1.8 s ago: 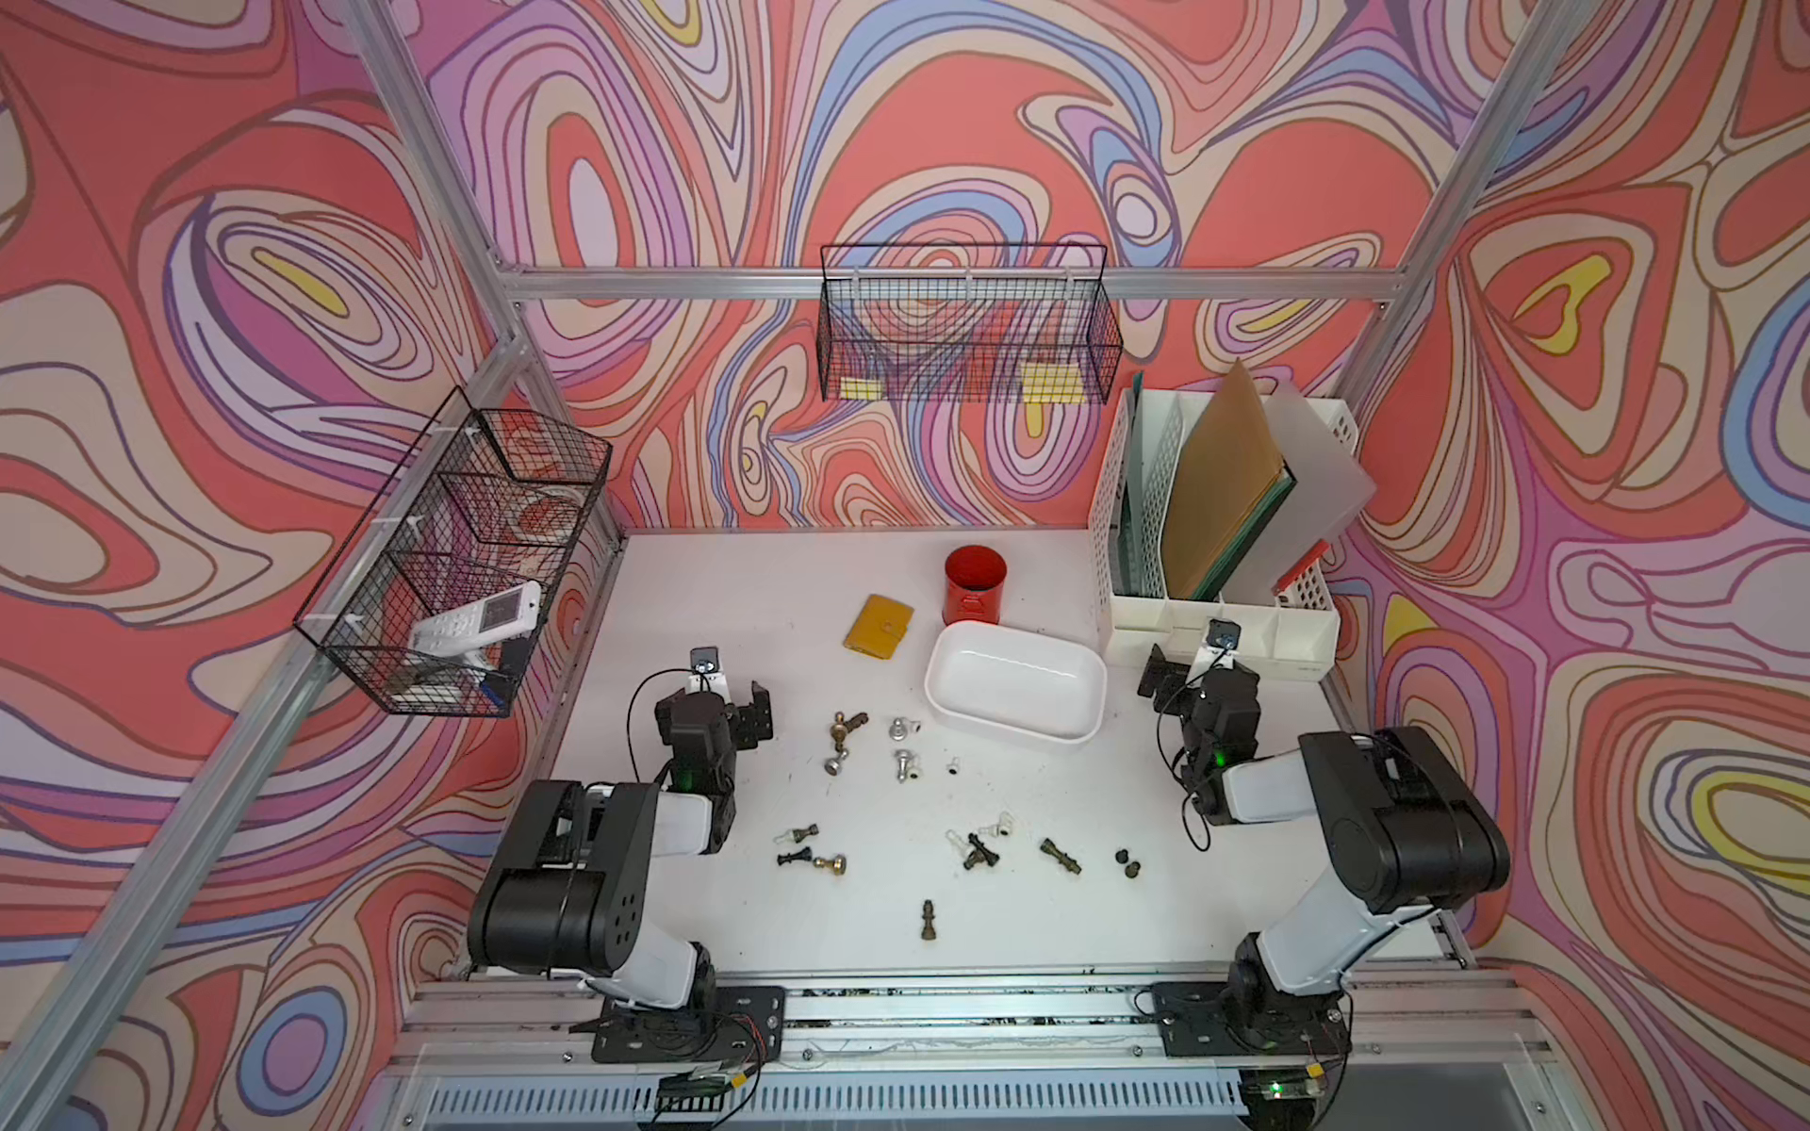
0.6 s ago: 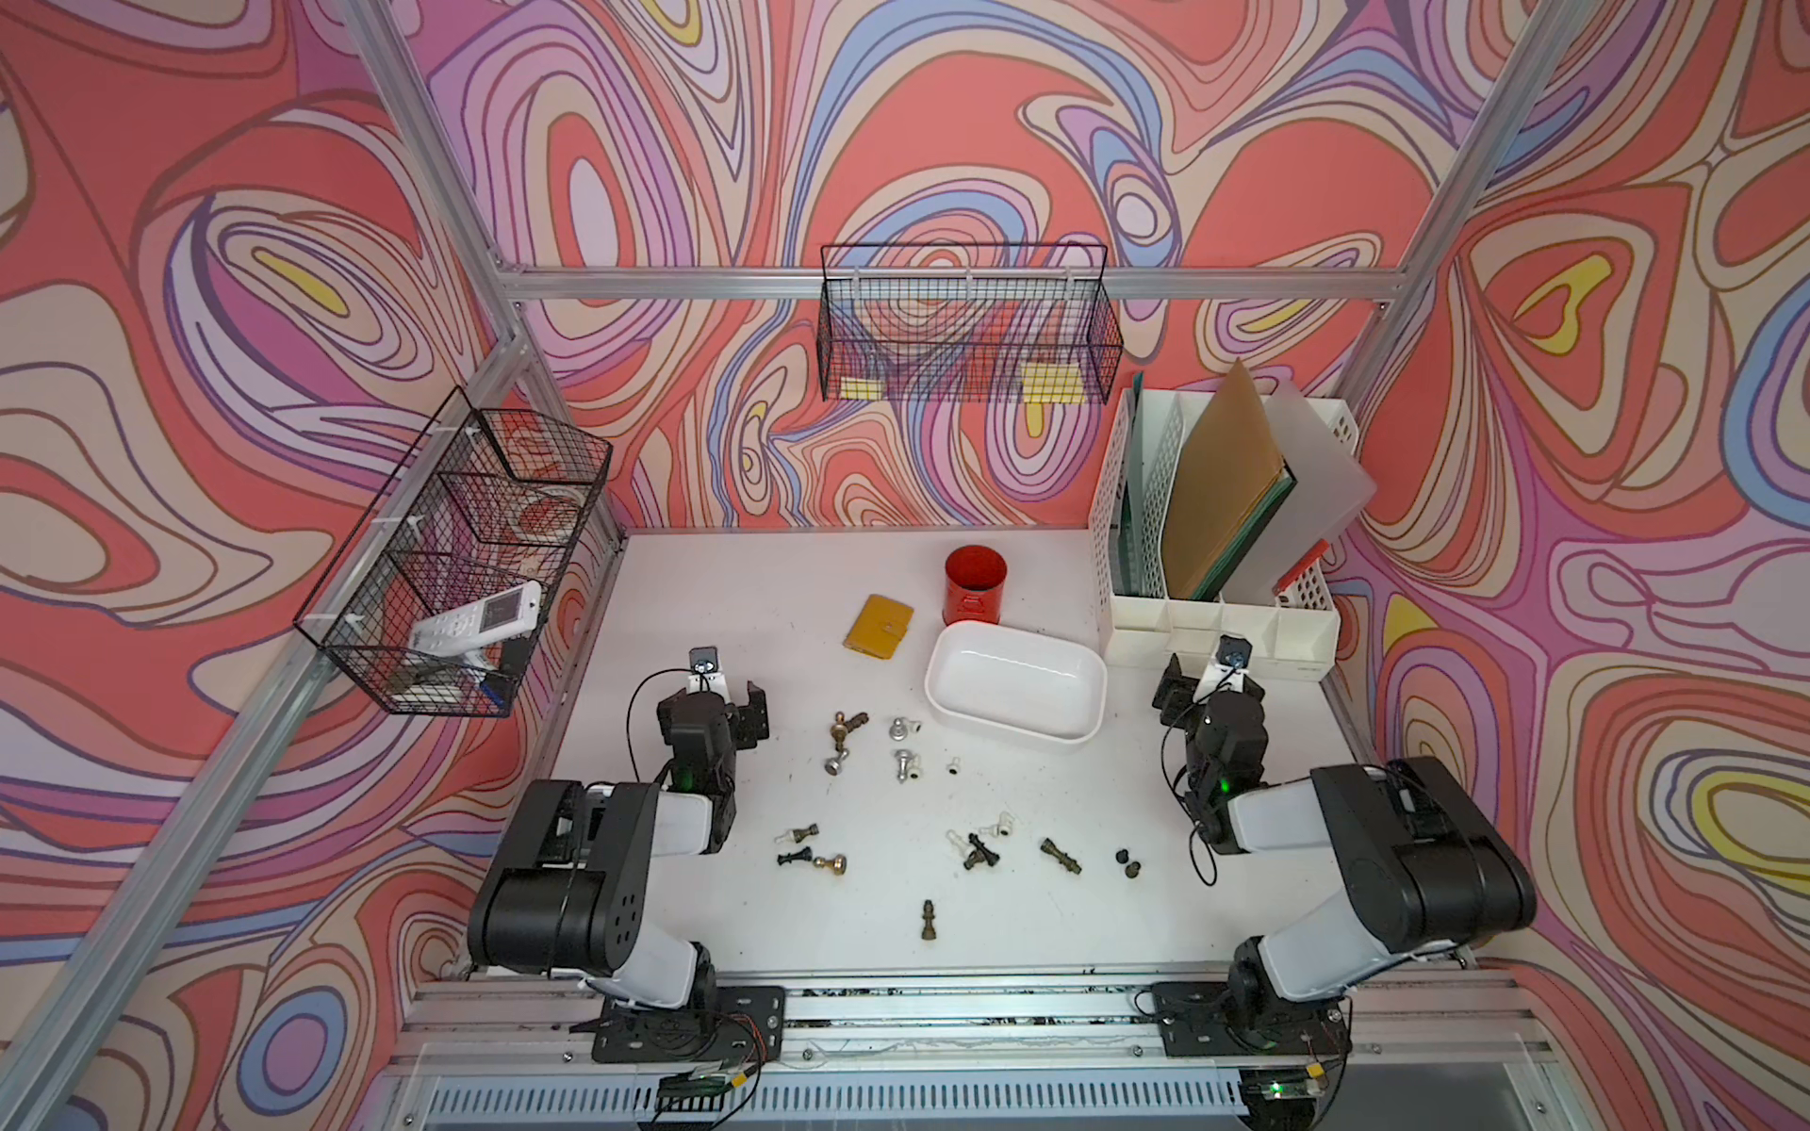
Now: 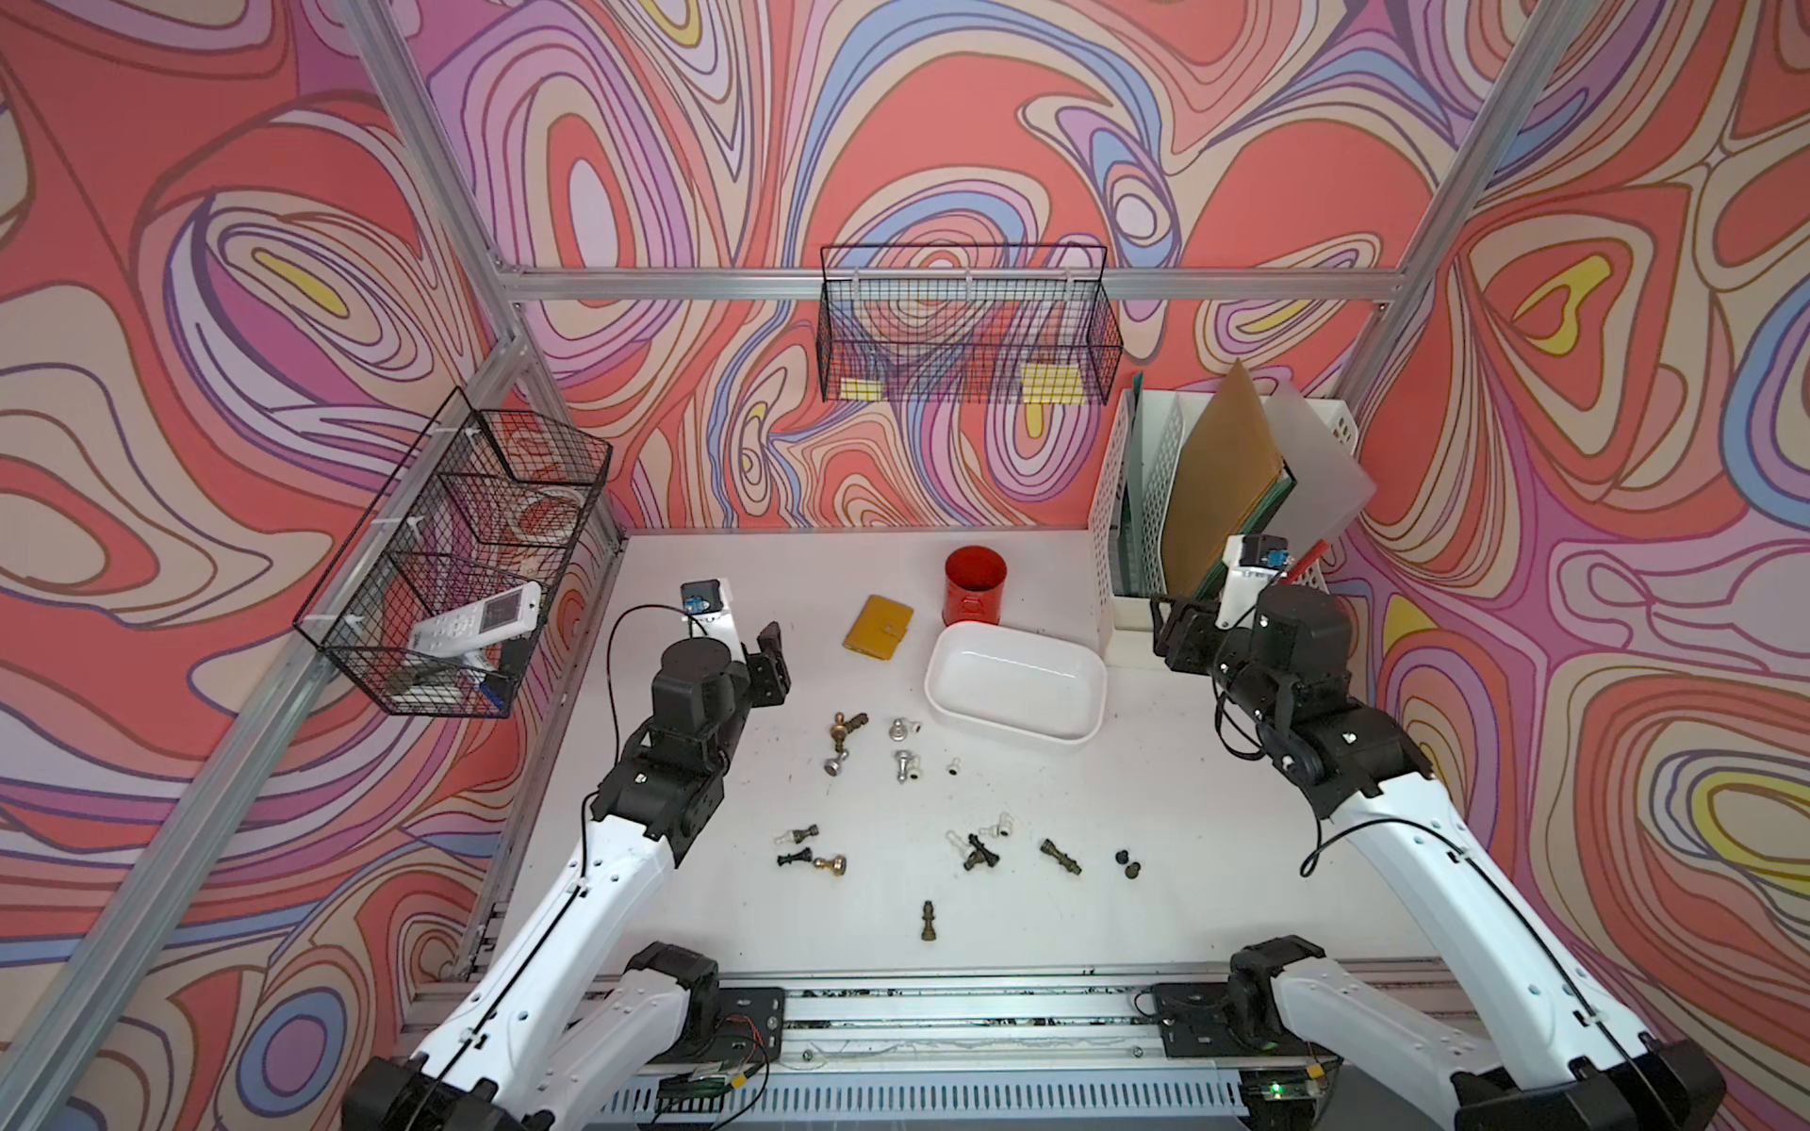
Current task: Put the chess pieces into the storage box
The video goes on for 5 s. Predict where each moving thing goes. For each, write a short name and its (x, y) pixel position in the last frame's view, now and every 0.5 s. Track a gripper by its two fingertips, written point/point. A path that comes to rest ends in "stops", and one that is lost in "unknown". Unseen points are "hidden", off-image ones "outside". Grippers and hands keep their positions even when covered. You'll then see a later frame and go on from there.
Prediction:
small black chess pawn: (1131, 868) (1131, 868) (1131, 868) (1131, 868) (1131, 868) (1131, 868) (1131, 868) hidden (1066, 667) stops
robot's left gripper: (728, 632)/(775, 626) (867, 738)/(900, 750) (874, 744)/(907, 755) (874, 744)/(906, 755) (872, 743)/(905, 755) (868, 749)/(900, 761) (867, 748)/(899, 761) (873, 737)/(905, 749) (875, 715)/(905, 728) (876, 718)/(905, 733) (918, 734)/(944, 752)
robot's right gripper: (1157, 595)/(1201, 602) (1139, 775)/(1172, 788) (1142, 824)/(1164, 834) (1133, 844)/(1156, 853) (1131, 863)/(1151, 872) (1133, 866)/(1149, 872) (1140, 866)/(1147, 869) (1115, 756)/(1121, 758) (1055, 660)/(1060, 660) (1056, 663)/(1070, 664) (1082, 618)/(1102, 621)

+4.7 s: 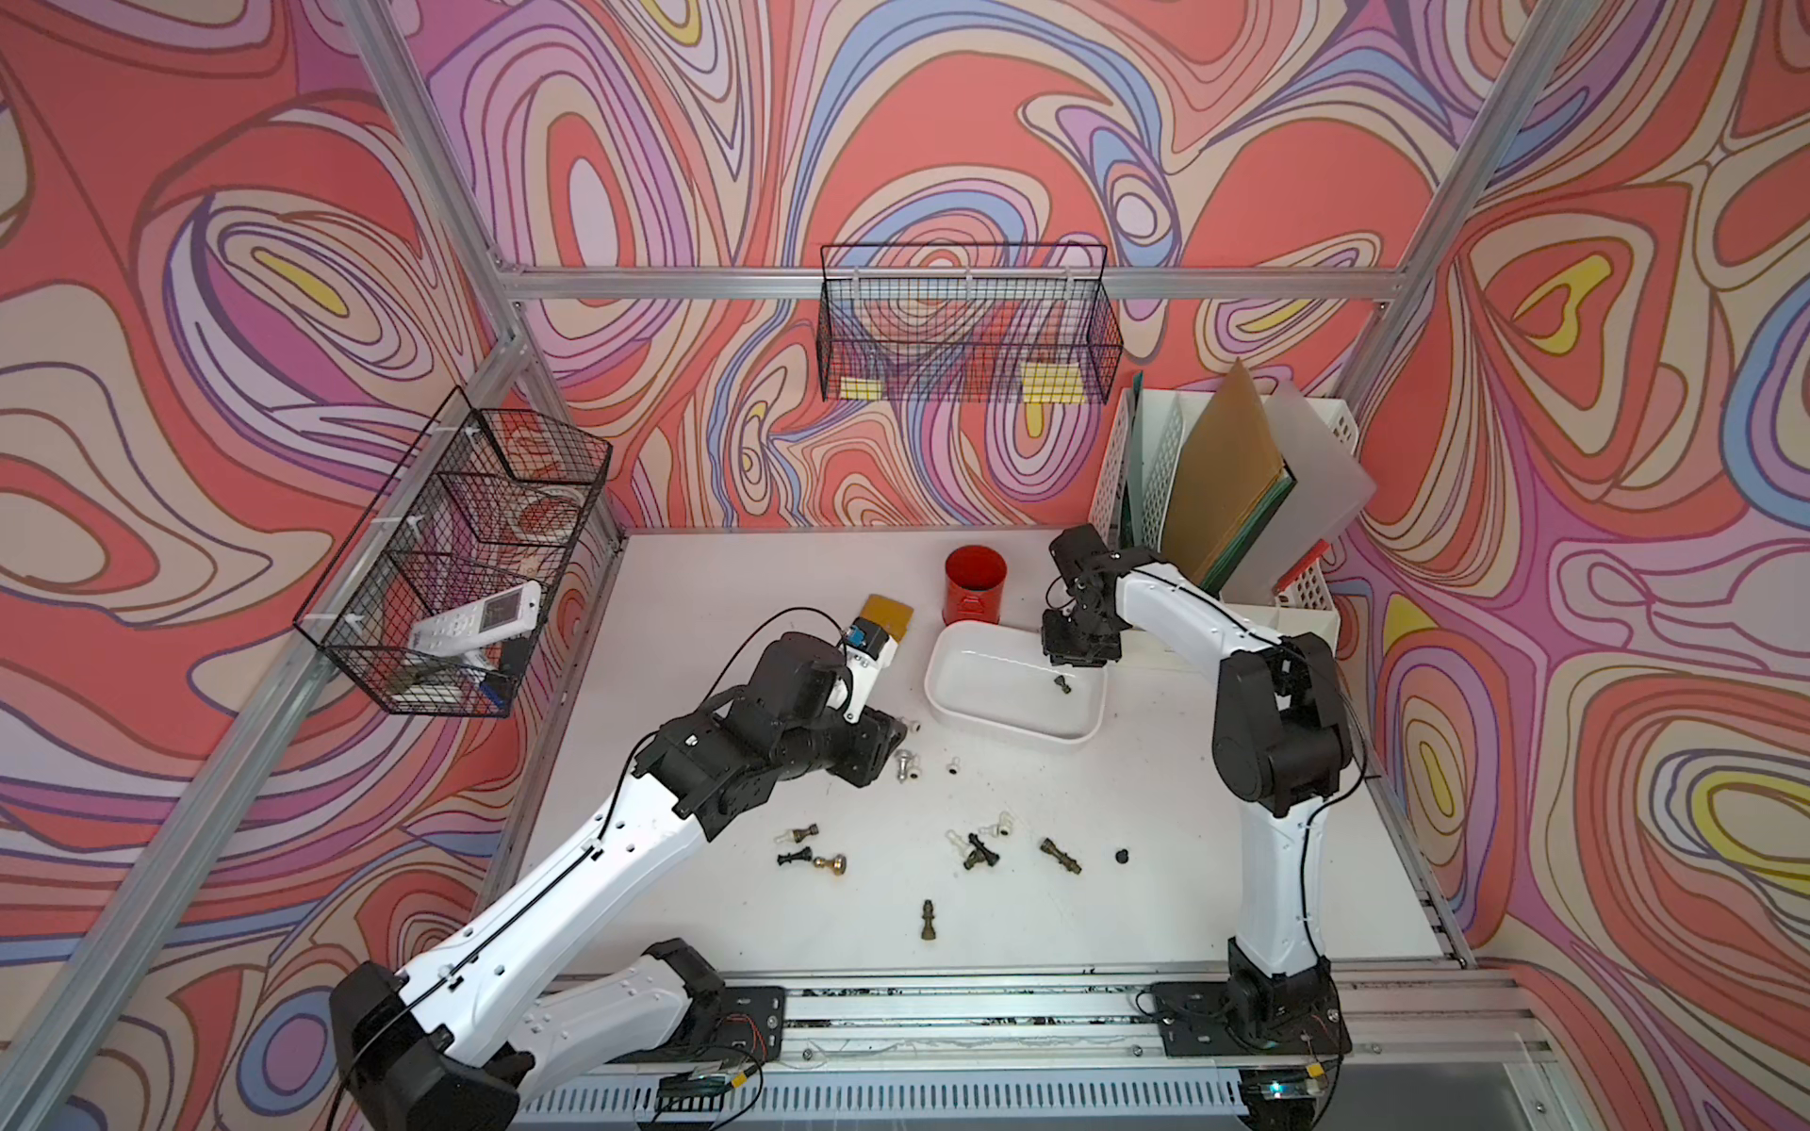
robot's left gripper: (876, 718)/(905, 733) (984, 764)/(1006, 789) (1100, 833)/(1116, 857) (1130, 834)/(1143, 852) (1119, 847)/(1132, 864) (1124, 853)/(1132, 864) (1124, 844)/(1128, 849) (1121, 715)/(1125, 720) (1066, 673)/(1070, 677) (1049, 674)/(1053, 677) (1051, 665)/(1065, 676)
robot's right gripper: (1054, 661)/(1072, 662) (1126, 624)/(1147, 627) (1202, 626)/(1224, 630) (1227, 618)/(1249, 623) (1229, 620)/(1252, 624) (1229, 623)/(1251, 627) stops

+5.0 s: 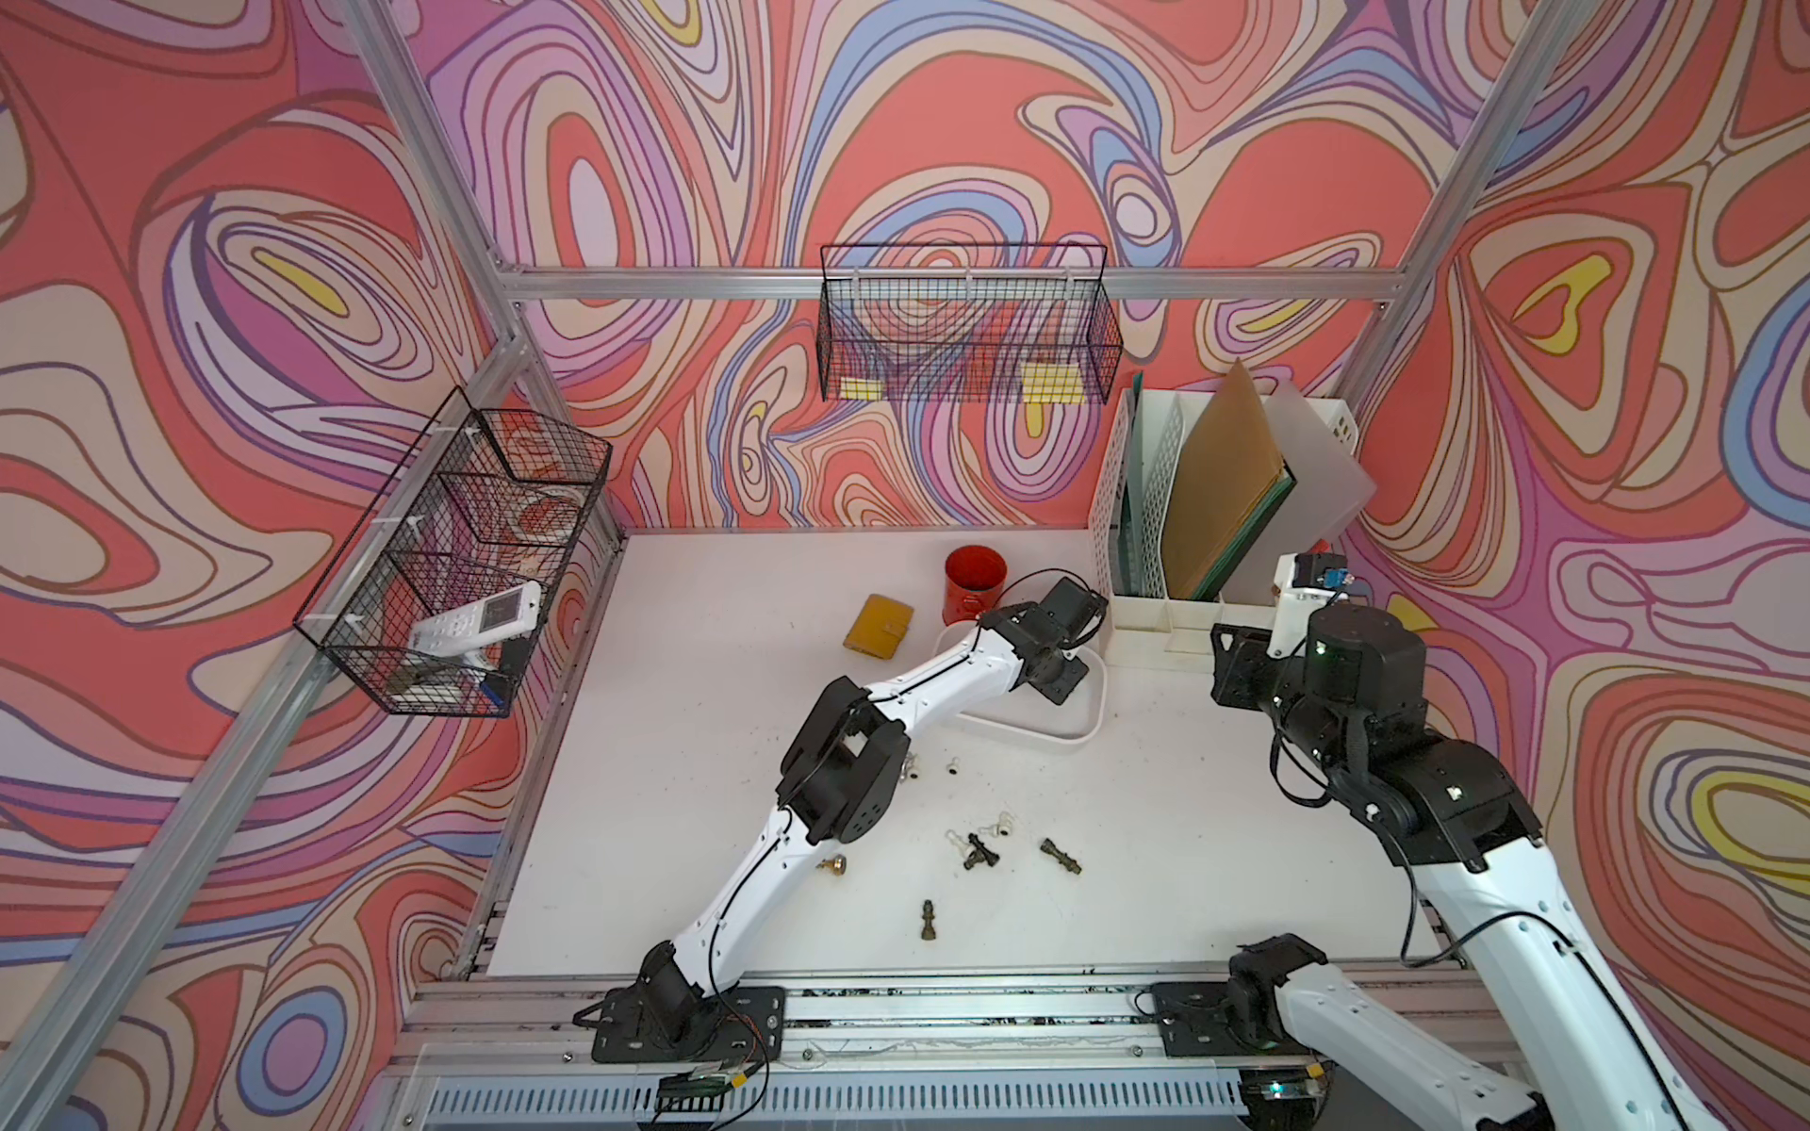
small black chess pawn: hidden hidden (1032, 724) hidden (1038, 727) (1058, 731) (1072, 718) (1066, 704) stops
robot's left gripper: (1051, 665)/(1065, 676) (1042, 653)/(1057, 665) (945, 710)/(964, 720) (848, 776)/(869, 783) (799, 757)/(822, 763) (774, 764)/(798, 769) (772, 764)/(795, 769) (772, 765)/(795, 769) (782, 769)/(806, 774) (825, 766)/(848, 771) (880, 755)/(901, 760)
robot's right gripper: (1215, 628)/(1238, 632) (1183, 650)/(1205, 652) (1090, 729)/(1107, 728) (975, 819)/(993, 810) (929, 894)/(953, 887) (921, 908)/(942, 902) (927, 924)/(952, 916) (929, 927)/(944, 922) (940, 914)/(948, 910) (984, 730)/(991, 730) (1036, 648)/(1042, 648)

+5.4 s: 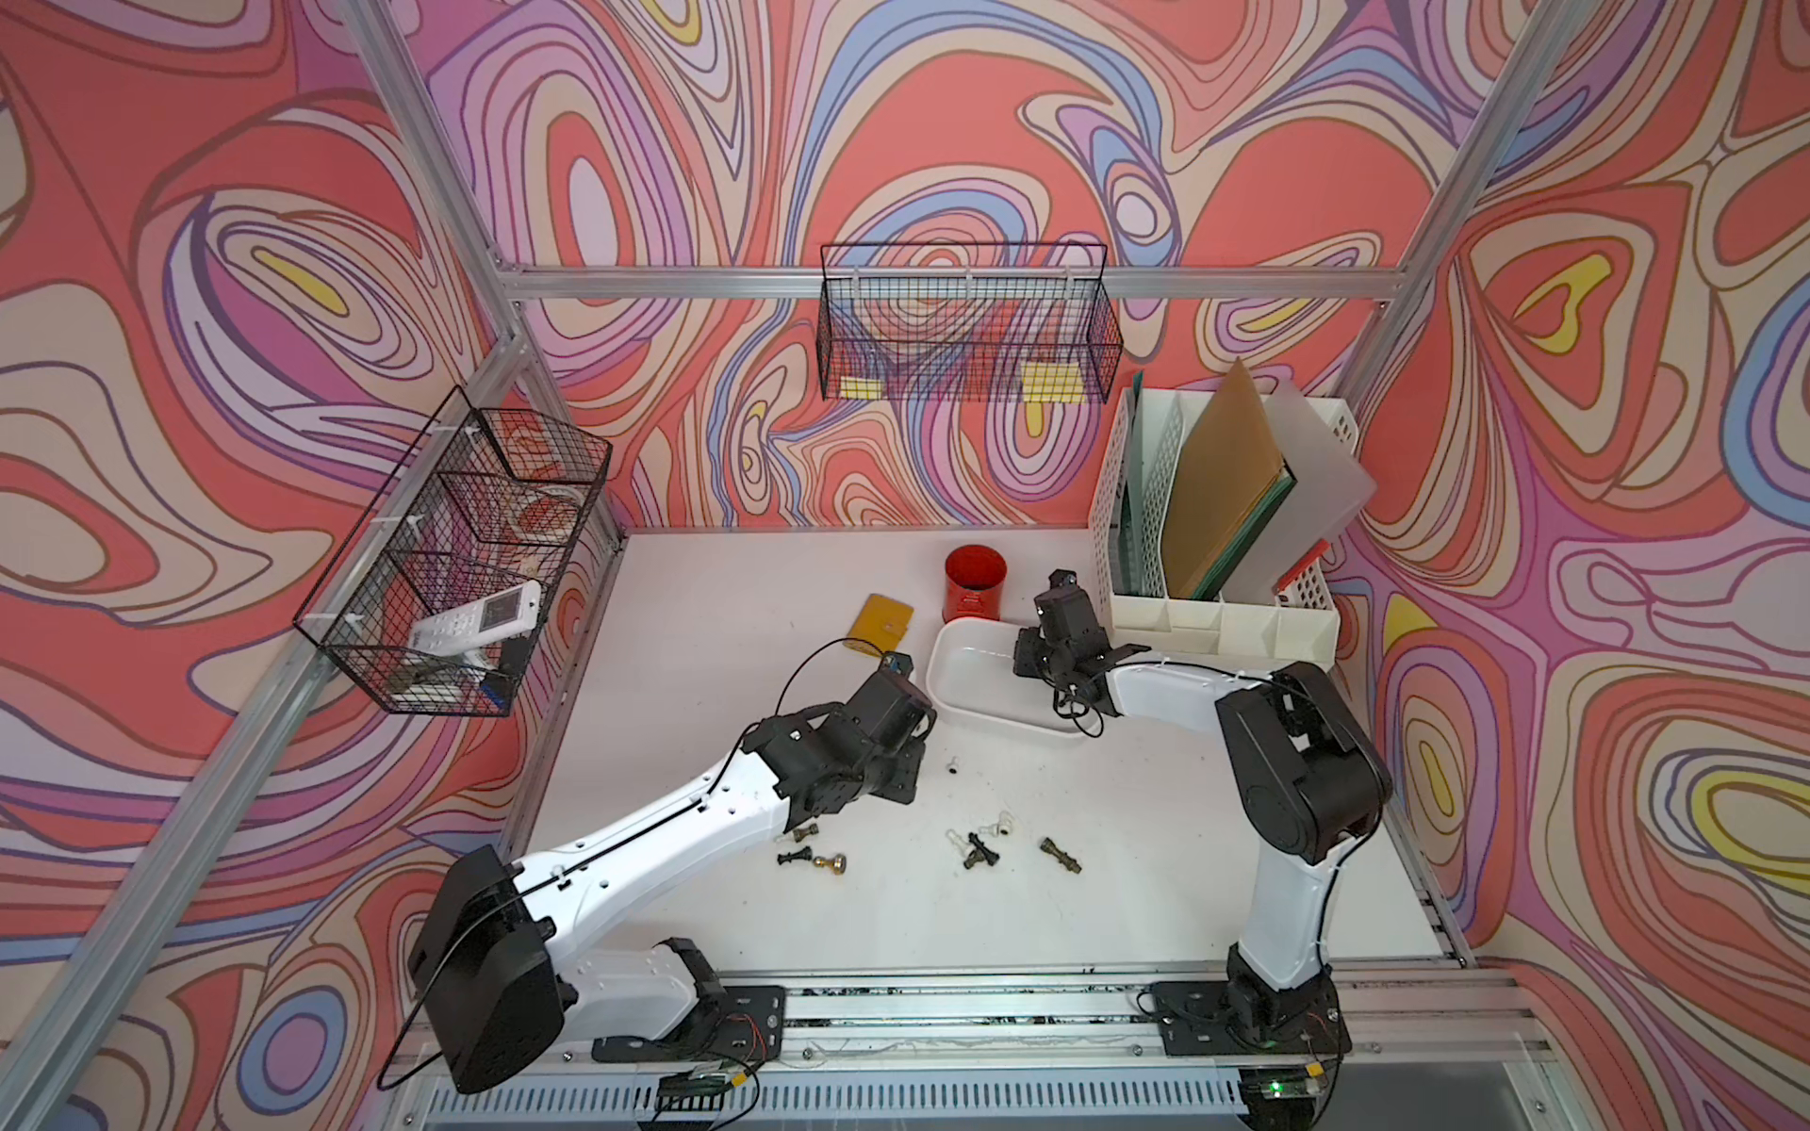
robot's left gripper: (888, 753)/(909, 758) (896, 741)/(917, 747) (897, 771)/(917, 777) (911, 823)/(931, 830) (959, 825)/(979, 836) (951, 832)/(972, 843) (934, 832)/(957, 843) (924, 834)/(943, 845) (921, 836)/(929, 841) (983, 747)/(990, 752) (1035, 643)/(1042, 647)
robot's right gripper: (1025, 645)/(1036, 646) (1023, 641)/(1037, 643) (1037, 610)/(1051, 612) (1045, 659)/(1059, 660) (1047, 663)/(1061, 664) (1045, 665)/(1059, 666) (1044, 666)/(1059, 667) (1043, 668)/(1057, 669) (1043, 668)/(1057, 670) (1055, 653)/(1069, 655) (1085, 648)/(1100, 650)

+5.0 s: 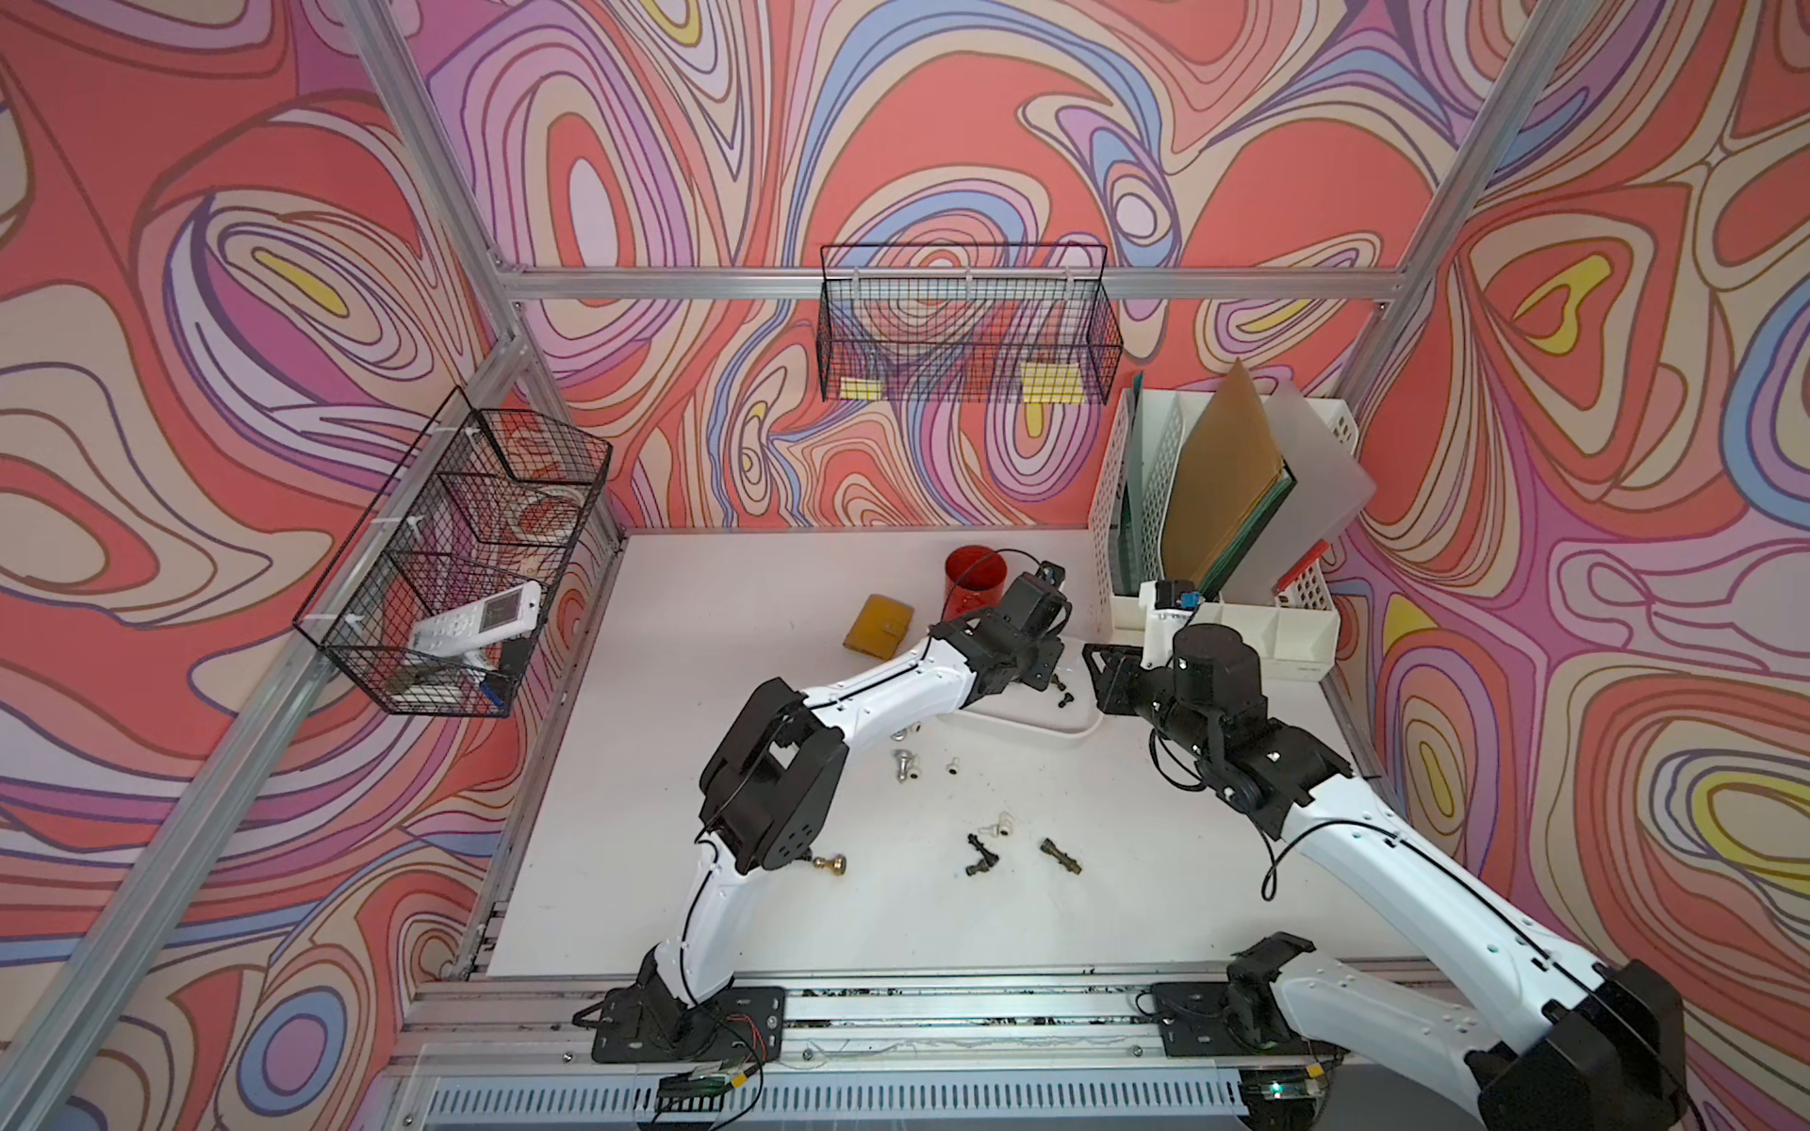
robot's left gripper: (1035, 643)/(1042, 647) (1041, 636)/(1048, 639) (1036, 635)/(1053, 642) (1027, 590)/(1048, 596) (907, 688)/(929, 698) (830, 792)/(854, 800) (830, 817)/(854, 823) (838, 811)/(861, 817) (836, 809)/(859, 815) (830, 799)/(853, 805) (843, 776)/(866, 782)
robot's right gripper: (1085, 648)/(1100, 650) (1094, 649)/(1110, 650) (1104, 653)/(1119, 655) (1104, 669)/(1122, 669) (1065, 721)/(1084, 720) (1035, 768)/(1054, 766) (1039, 817)/(1058, 814) (1048, 844)/(1069, 841) (1052, 858)/(1068, 855) (1056, 849)/(1064, 848) (1022, 695)/(1029, 693)

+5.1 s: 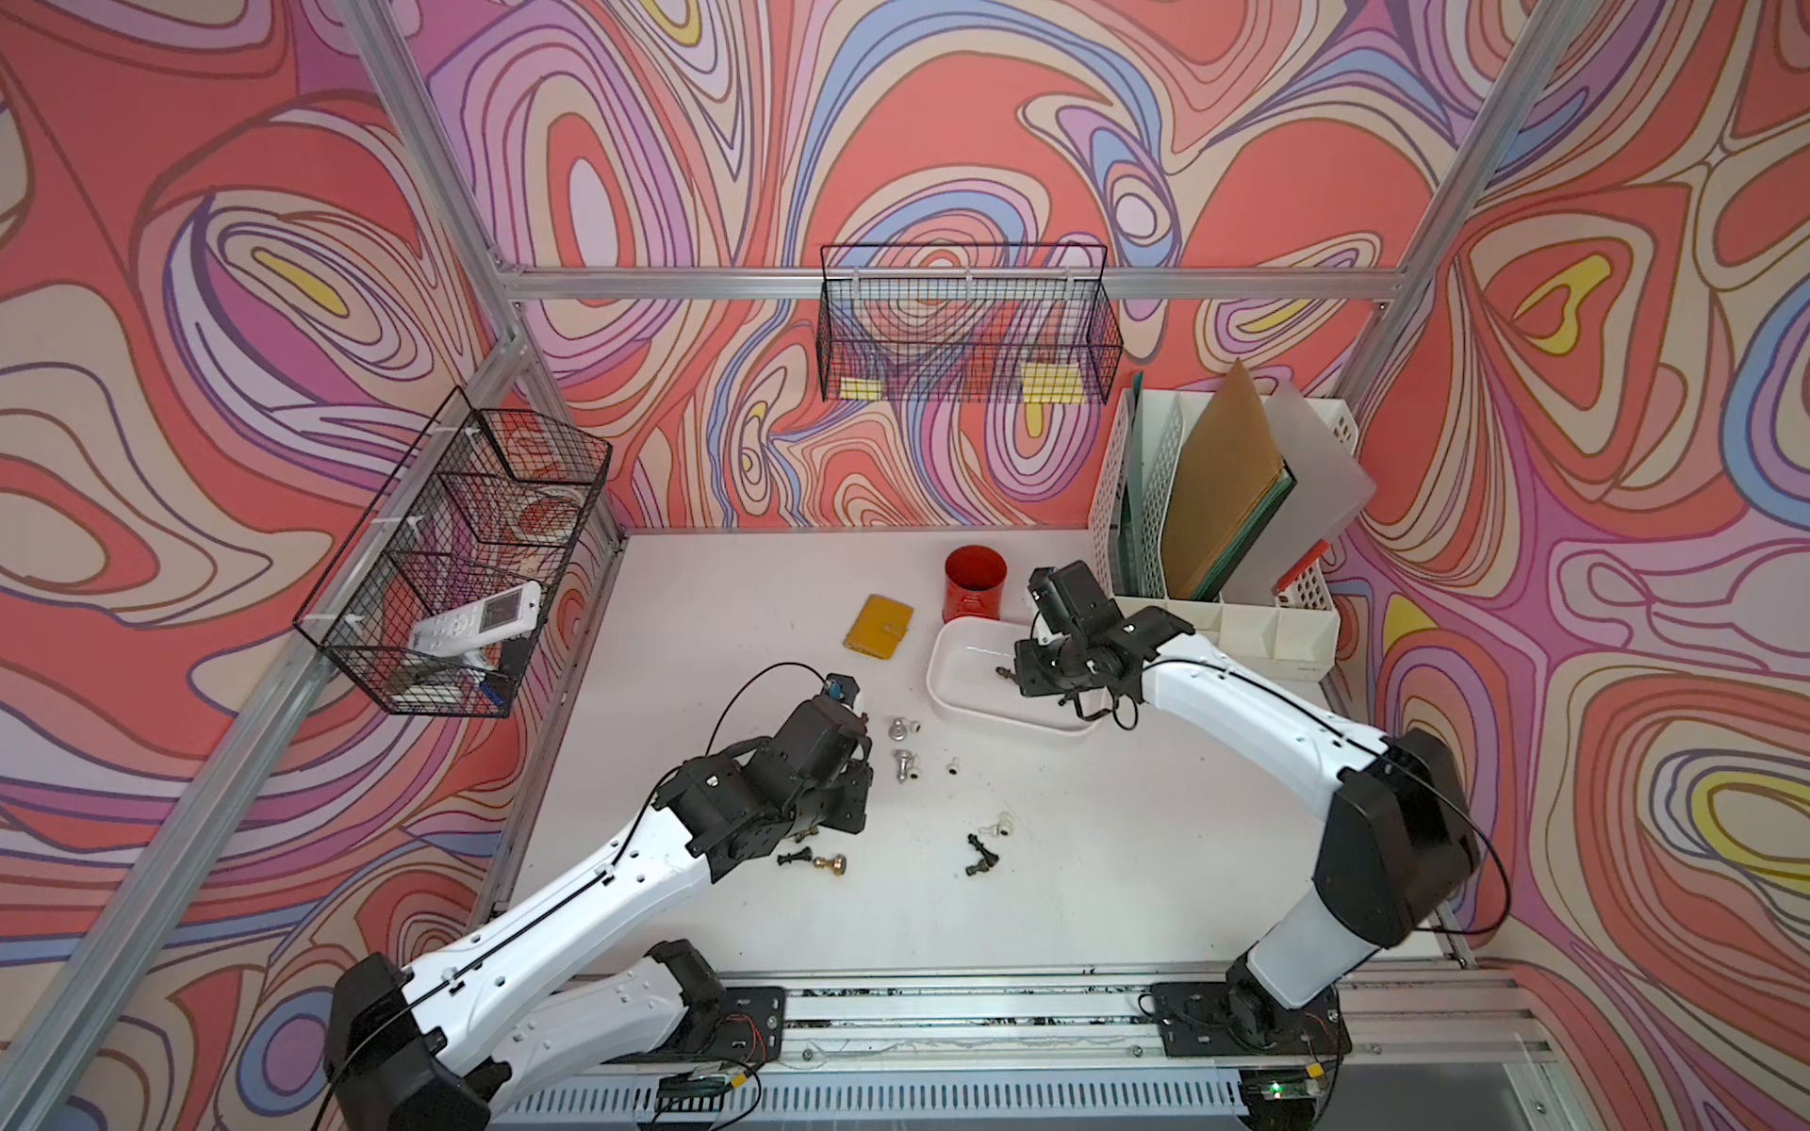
robot's left gripper: (843, 776)/(867, 781) (846, 768)/(870, 774) (846, 769)/(870, 775) (850, 766)/(873, 775) (831, 829)/(857, 830) (828, 855)/(860, 844) (821, 854)/(853, 841) (812, 870)/(843, 857) stops
robot's right gripper: (1025, 671)/(1033, 671) (998, 650)/(1005, 650) (987, 646)/(999, 645) (1021, 603)/(1034, 603) (1032, 657)/(1045, 656) (1028, 666)/(1042, 665) stops

